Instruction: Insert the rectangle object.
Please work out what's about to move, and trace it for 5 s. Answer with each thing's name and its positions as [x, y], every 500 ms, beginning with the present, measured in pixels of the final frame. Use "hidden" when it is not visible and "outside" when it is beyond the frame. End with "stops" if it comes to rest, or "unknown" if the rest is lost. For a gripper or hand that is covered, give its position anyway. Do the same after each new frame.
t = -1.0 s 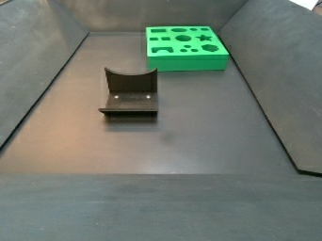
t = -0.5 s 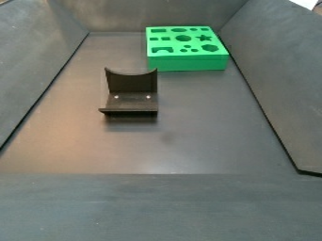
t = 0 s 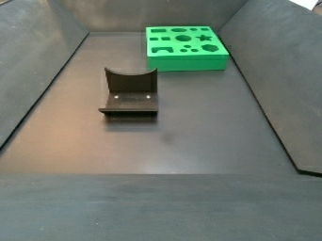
yellow rectangular peg: hidden [174, 1] [169, 1] [162, 2] [157, 4] [155, 7] [157, 11] [159, 13] [159, 15] [159, 17] [159, 18]

